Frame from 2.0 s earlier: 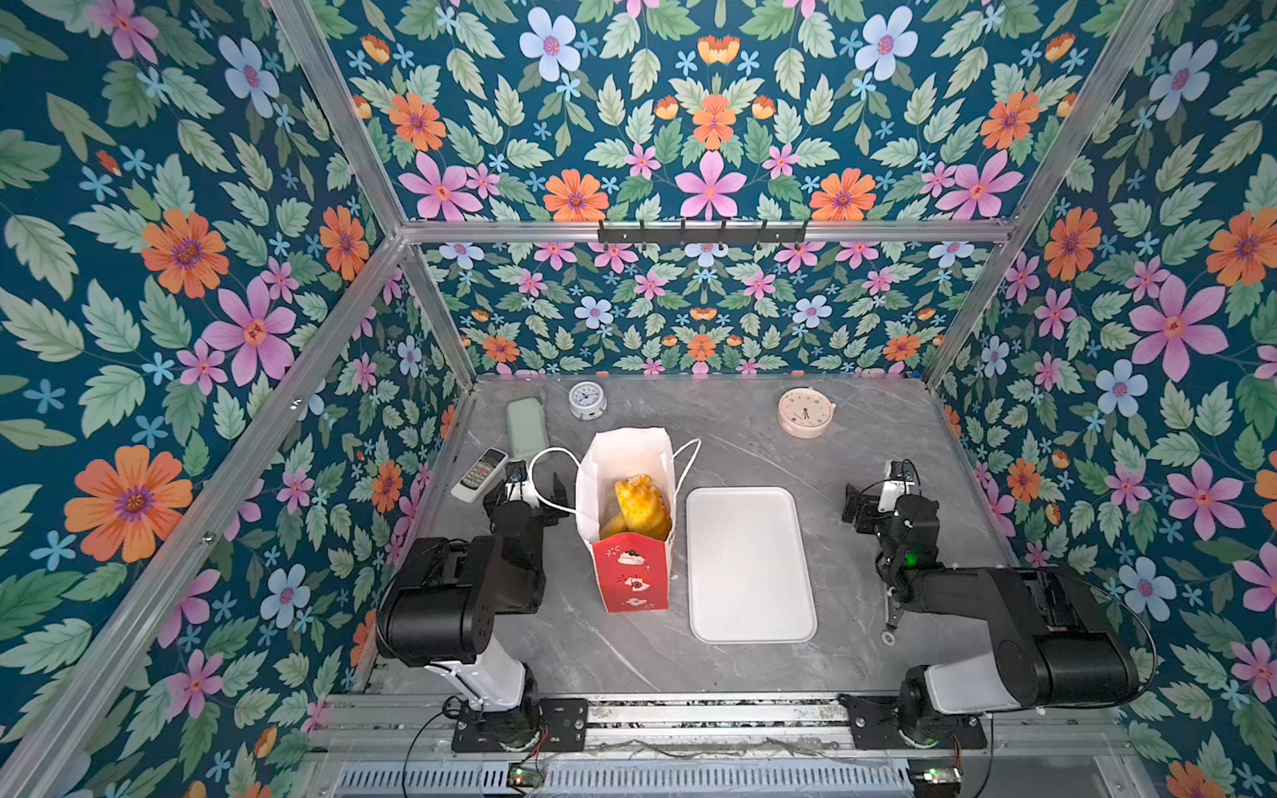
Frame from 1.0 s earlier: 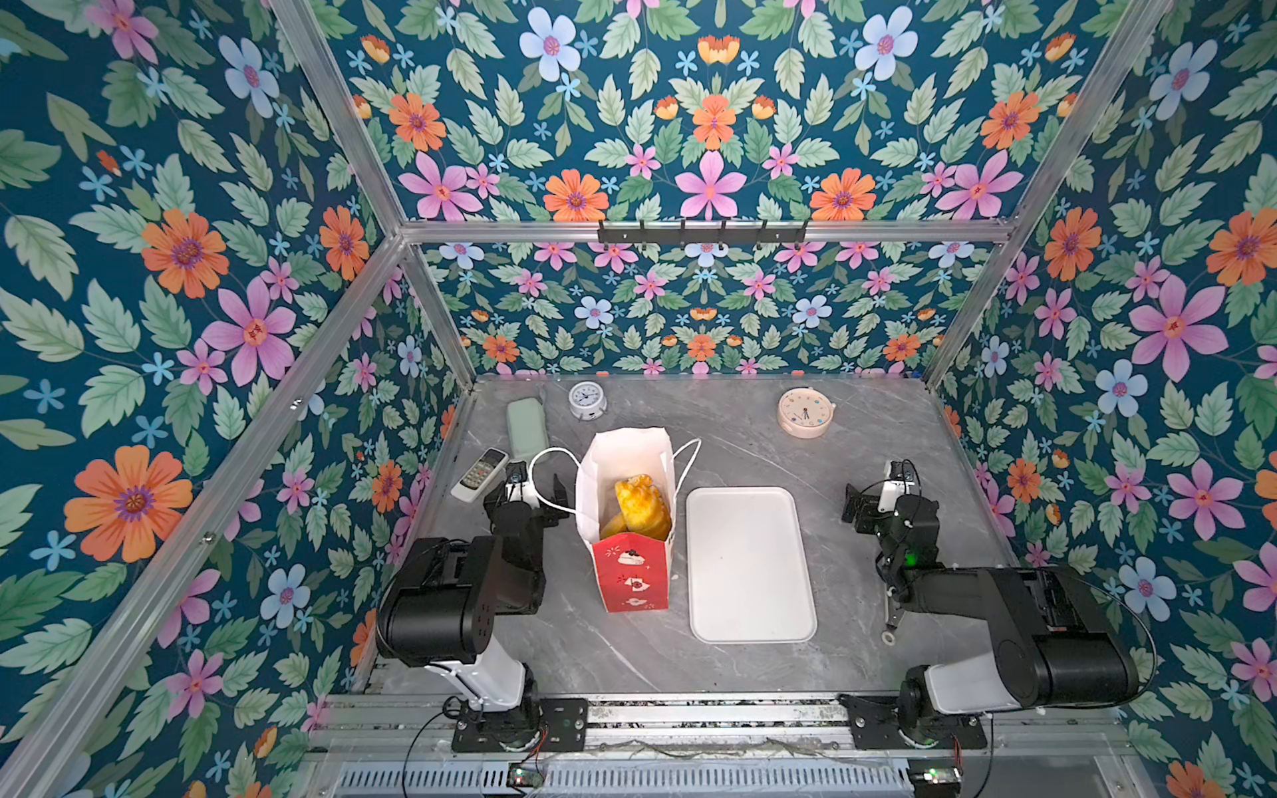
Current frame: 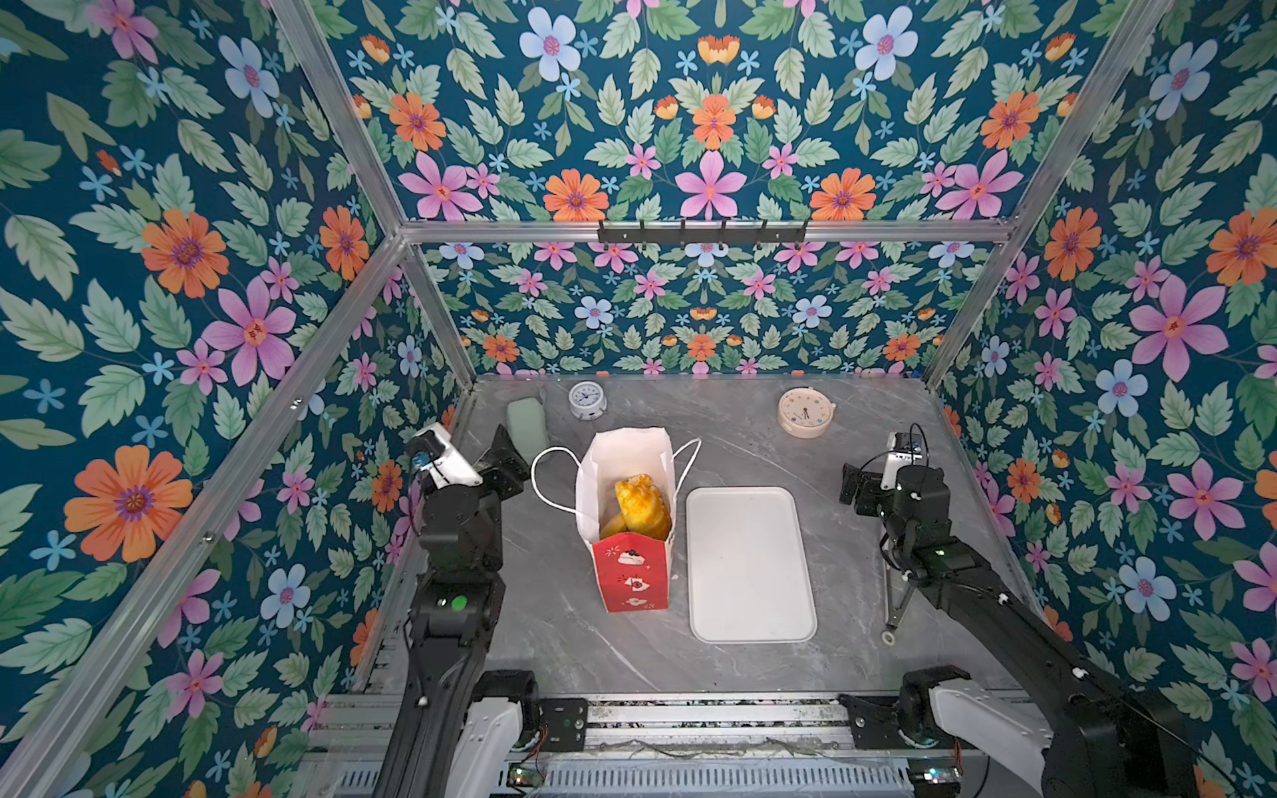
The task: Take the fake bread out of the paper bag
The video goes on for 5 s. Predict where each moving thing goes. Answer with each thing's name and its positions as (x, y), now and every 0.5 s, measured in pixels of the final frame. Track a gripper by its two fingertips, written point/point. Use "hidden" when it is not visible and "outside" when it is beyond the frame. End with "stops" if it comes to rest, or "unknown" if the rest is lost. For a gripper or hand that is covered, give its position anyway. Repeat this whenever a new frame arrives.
red and white paper bag: (631, 519) (631, 519) (631, 519) (631, 519) (625, 519) (620, 493) (623, 459) (626, 471) (628, 481) (630, 492) (636, 493)
golden fake croissant: (641, 507) (641, 507) (641, 507) (641, 507) (641, 509) (631, 493) (638, 461) (640, 473) (636, 480) stops
oblong fake pastry: (619, 527) (619, 527) (619, 527) (619, 527) (617, 527) (603, 499) (607, 465) hidden hidden hidden hidden
robot's left gripper: (453, 443)/(500, 424) (528, 497)/(564, 489) (567, 497)/(593, 492) (582, 488)/(600, 485) (588, 481)/(589, 480) (592, 439)/(593, 439) (602, 405)/(603, 405) (581, 400)/(581, 400) (607, 431)/(607, 431) (636, 451)/(636, 451) (644, 456)/(644, 456)
robot's right gripper: (846, 468)/(897, 474) (838, 480)/(888, 486) (841, 487)/(890, 494) (839, 489)/(888, 497) (839, 490)/(888, 497) (840, 490)/(890, 498) (842, 490)/(891, 498) (842, 490)/(891, 499) (845, 495)/(896, 506) (865, 521)/(918, 540) (869, 558)/(921, 586)

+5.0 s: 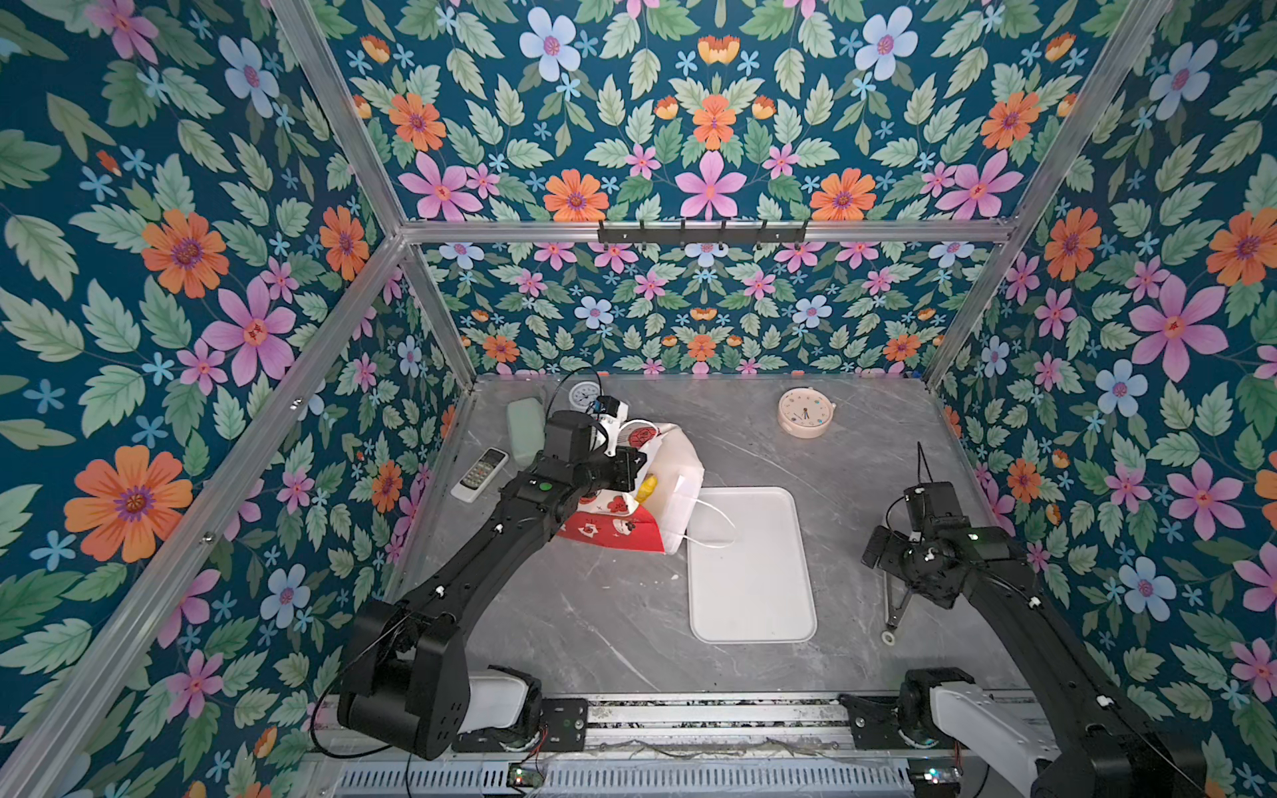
metal tongs with cream tips: (898, 569) (898, 569) (898, 569) (900, 565) (877, 538) (848, 523) (843, 524) (847, 520) (846, 515) (804, 501) (746, 552)
robot's right gripper: (869, 558)/(921, 586) (871, 581)/(921, 610) (869, 573)/(912, 600) (880, 584)/(898, 597) (867, 563)/(874, 566) (841, 546)/(849, 545) (840, 551)/(868, 545) (840, 552)/(873, 549) (844, 551)/(860, 553) (816, 524)/(824, 524) (755, 587)/(761, 583)

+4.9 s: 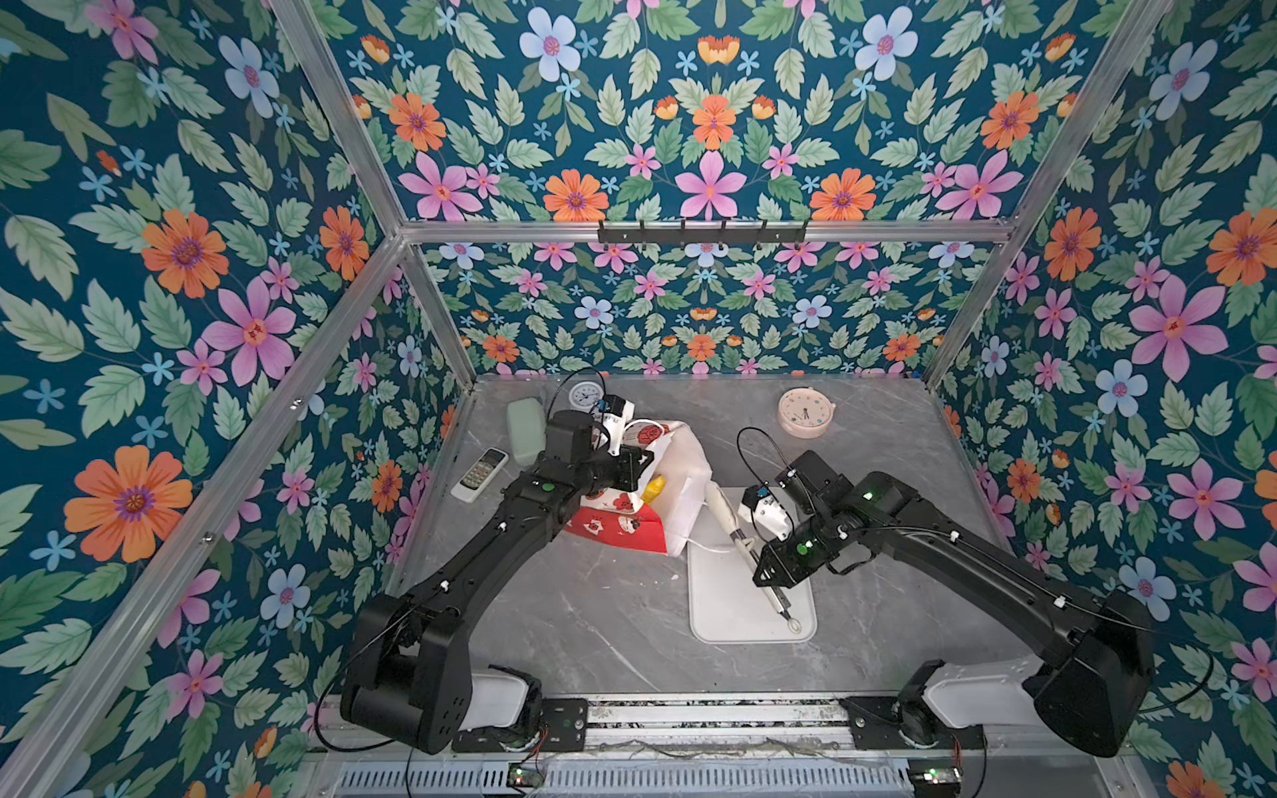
metal tongs with cream tips: (750, 553) (716, 551) (699, 547) (697, 542) (698, 540) (700, 538) (699, 530) (702, 525) stops
robot's right gripper: (758, 580)/(764, 576) (717, 582)/(722, 579) (702, 573)/(708, 571) (699, 566)/(704, 565) (697, 563)/(707, 561) (698, 562)/(709, 560) (704, 552)/(716, 549) (712, 541)/(724, 538) (728, 534)/(741, 531) stops

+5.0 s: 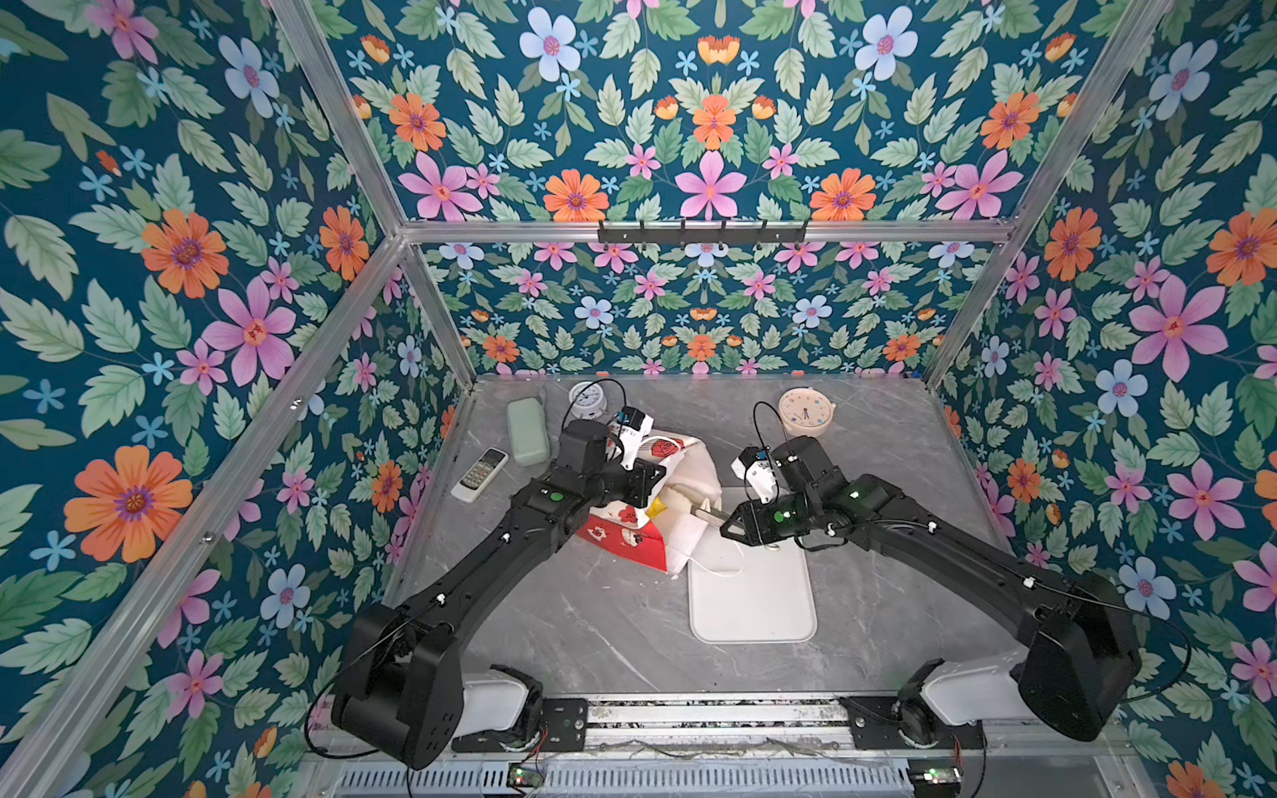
golden fake croissant: (648, 503) (651, 503) (660, 497) (684, 487) (744, 498) (797, 561) (799, 584) (786, 563) (775, 554) (773, 549) (760, 547)
metal tongs with cream tips: (706, 517) (708, 519) (730, 517) (764, 519) (826, 545) (873, 593) (857, 591) (826, 549) (806, 533) (797, 524) (784, 517)
robot's right gripper: (722, 531)/(734, 529) (722, 535)/(730, 534) (737, 533)/(746, 530) (773, 541)/(782, 537) (833, 561)/(843, 559) (875, 614)/(888, 615) (857, 611)/(870, 612) (821, 561)/(834, 561) (799, 539)/(811, 540) (787, 529)/(806, 531) (779, 526)/(798, 528)

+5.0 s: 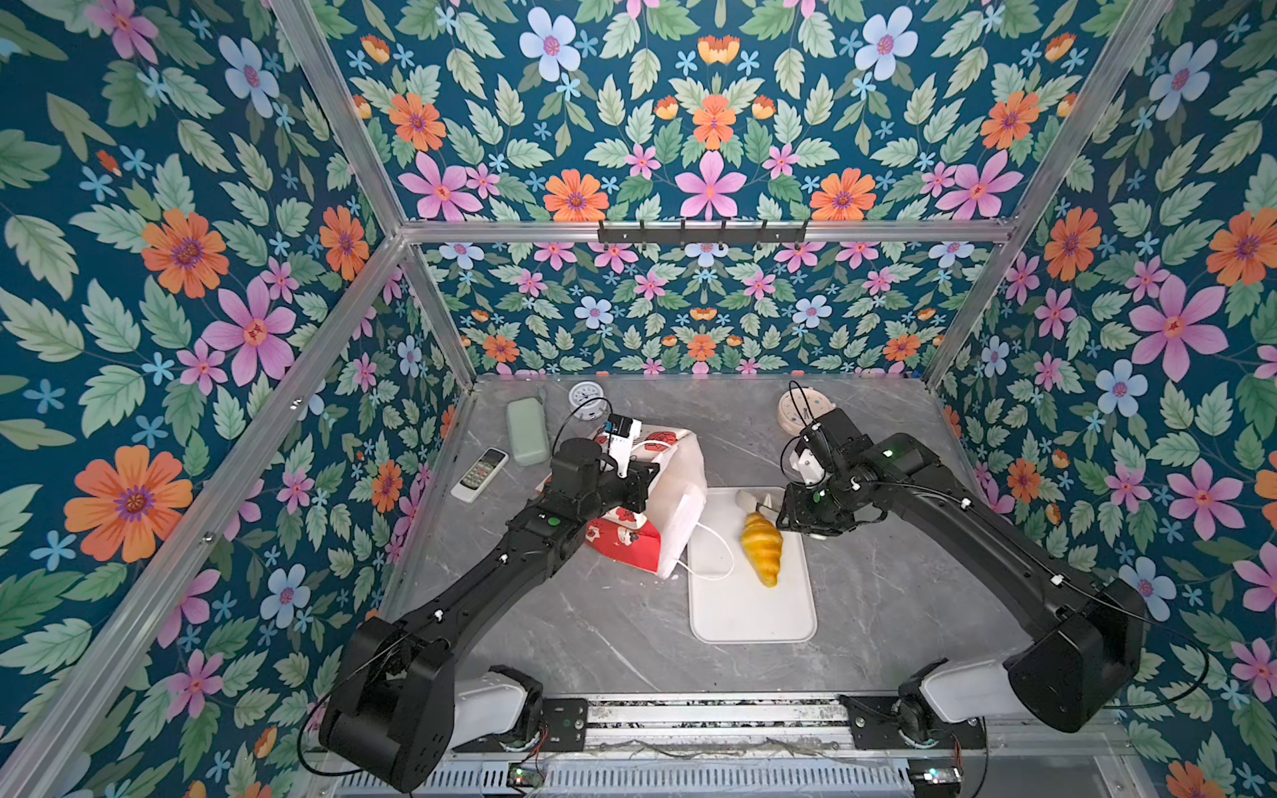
metal tongs with cream tips: (784, 517) (788, 498) (734, 531) (722, 519) (709, 510) (690, 505) (682, 501) (674, 501) (686, 499) (706, 511) (740, 525)
robot's right gripper: (779, 526)/(798, 528) (785, 512)/(801, 514) (744, 547)/(757, 543) (732, 534)/(744, 526) (708, 525)/(721, 520) (689, 517)/(703, 517) (681, 513)/(695, 514) (672, 514)/(681, 515) (679, 514)/(687, 515) (701, 527)/(710, 525) (737, 541)/(747, 539)

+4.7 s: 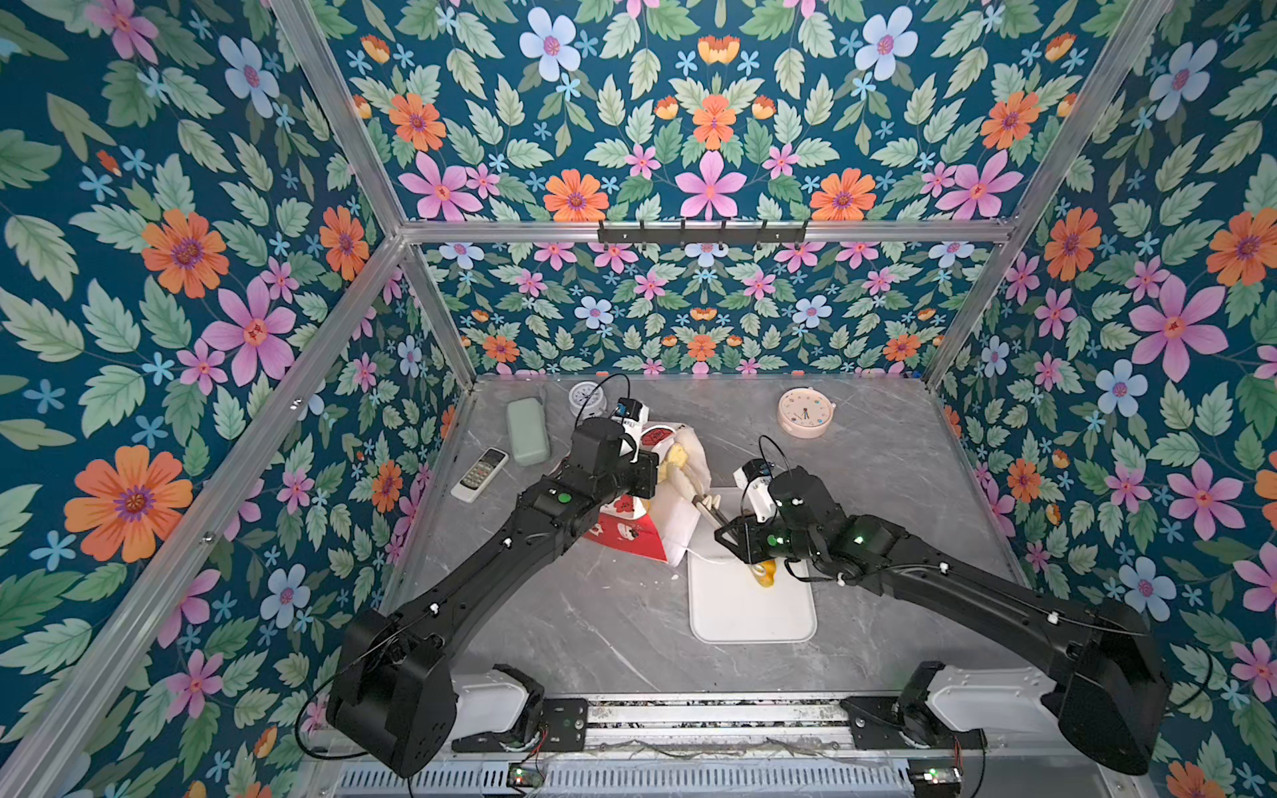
oblong fake pastry: (666, 465) (697, 470) (729, 494) (764, 591) (752, 597) (740, 590) (728, 594) stops
metal tongs with cream tips: (716, 519) (755, 530) (793, 553) (830, 622) (804, 610) (784, 601) (777, 593) (784, 573) (780, 543) (744, 529) (706, 535)
robot's right gripper: (717, 535)/(726, 533) (750, 547)/(760, 544) (801, 573)/(811, 571) (837, 642)/(850, 641) (812, 632)/(824, 629) (788, 620)/(803, 617) (780, 610)/(796, 607) (789, 589)/(802, 586) (783, 561)/(796, 556) (749, 548)/(761, 544) (709, 551)/(722, 546)

